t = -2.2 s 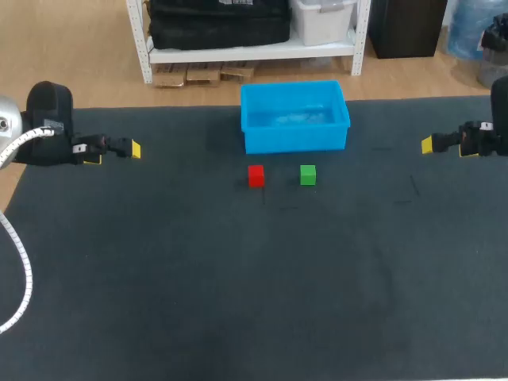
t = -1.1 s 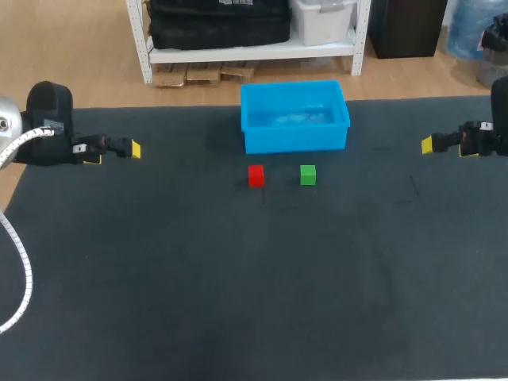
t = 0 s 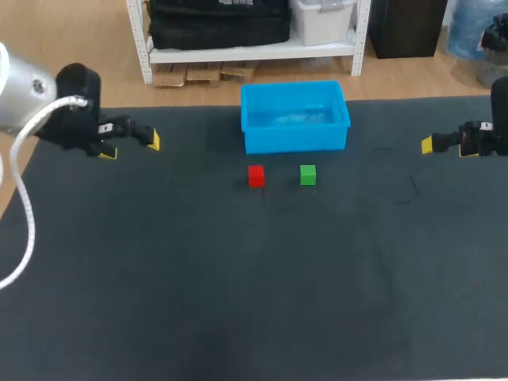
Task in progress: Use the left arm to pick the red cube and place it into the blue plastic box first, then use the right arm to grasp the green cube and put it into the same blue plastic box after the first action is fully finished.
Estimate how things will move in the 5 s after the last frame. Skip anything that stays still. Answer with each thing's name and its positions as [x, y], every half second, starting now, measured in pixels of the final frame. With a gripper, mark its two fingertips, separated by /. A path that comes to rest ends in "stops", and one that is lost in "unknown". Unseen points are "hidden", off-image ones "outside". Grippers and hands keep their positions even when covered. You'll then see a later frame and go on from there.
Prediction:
left gripper: [116, 156]/[159, 147] [132, 150]/[178, 142] [146, 146]/[195, 138] [158, 143]/[208, 136] [172, 144]/[222, 138] [185, 147]/[235, 141] [192, 146]/[242, 140] [200, 142]/[249, 137] [205, 148]/[255, 144] [218, 151]/[266, 150] [222, 155]/[270, 155]

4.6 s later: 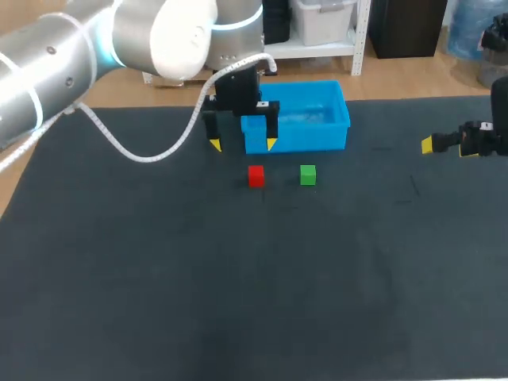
left gripper: [221, 152]/[269, 151] [223, 156]/[270, 156] [225, 161]/[271, 161] [226, 167]/[272, 167] [228, 172]/[273, 171] [228, 175]/[273, 174] [229, 179]/[274, 177] [230, 183]/[275, 181] [231, 185]/[275, 183] [239, 186]/[268, 185] [246, 187]/[263, 186]

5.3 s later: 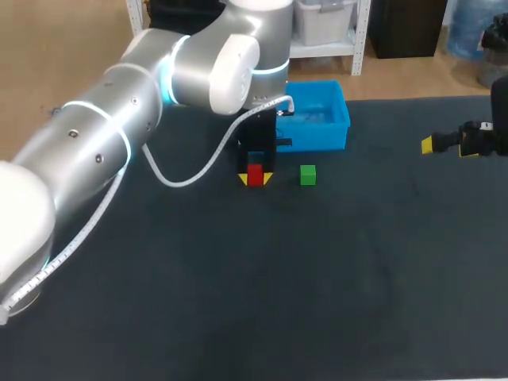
red cube: [256, 175] [254, 167] [249, 154] [248, 136] [245, 122] [246, 108] [247, 93] [248, 79] [252, 77] [256, 75] [258, 77]
left gripper: [247, 186]/[264, 185] [245, 178]/[263, 177] [241, 164]/[260, 163] [239, 148]/[258, 145] [237, 134]/[256, 132] [238, 120]/[257, 117] [239, 106]/[258, 103] [240, 92]/[260, 89] [245, 90]/[264, 86] [250, 87]/[268, 83] [253, 89]/[271, 84]

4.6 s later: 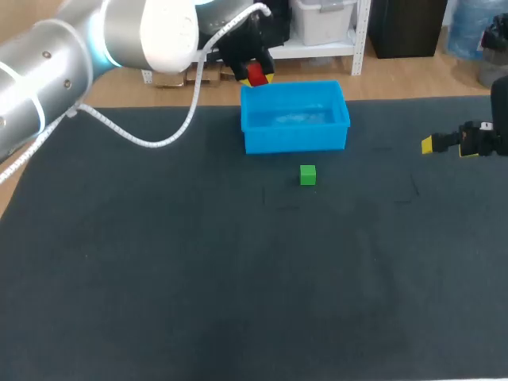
red cube: [256, 75] [259, 78] [261, 81] [264, 83] [266, 87] [268, 94] [269, 118] [268, 132] stops
left gripper: [251, 87]/[269, 83] [254, 89]/[272, 85] [257, 92]/[274, 87] [260, 95]/[277, 90] [262, 98]/[279, 93] [261, 102]/[281, 96] [255, 105]/[290, 95] [251, 104]/[294, 93] [246, 101]/[288, 91] [237, 101]/[280, 91] [222, 106]/[266, 97]

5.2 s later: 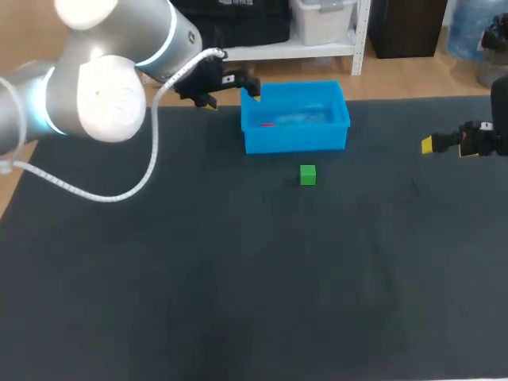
left gripper: [216, 109]/[260, 100] [206, 116]/[247, 111] [194, 123]/[235, 123] [185, 131]/[224, 132] [175, 139]/[214, 140] [167, 146]/[205, 147] stops
right gripper: [422, 150]/[460, 154] [422, 150]/[460, 154] [422, 150]/[460, 154] [422, 150]/[460, 154] [422, 150]/[460, 154] [422, 150]/[460, 154] [422, 150]/[460, 154] [422, 150]/[460, 154] [422, 150]/[460, 154] [407, 148]/[448, 152] [394, 146]/[437, 149]

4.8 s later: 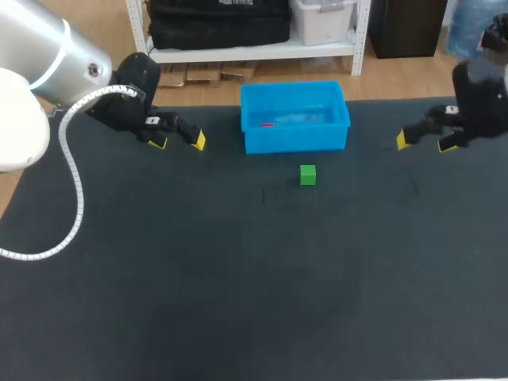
right gripper: [398, 147]/[441, 150] [388, 145]/[432, 148] [377, 144]/[424, 145] [366, 143]/[415, 143] [352, 142]/[401, 142] [338, 142]/[387, 141] [326, 146]/[374, 144] [313, 151]/[361, 148] [301, 155]/[348, 152] [297, 163]/[342, 160] [290, 168]/[335, 165]

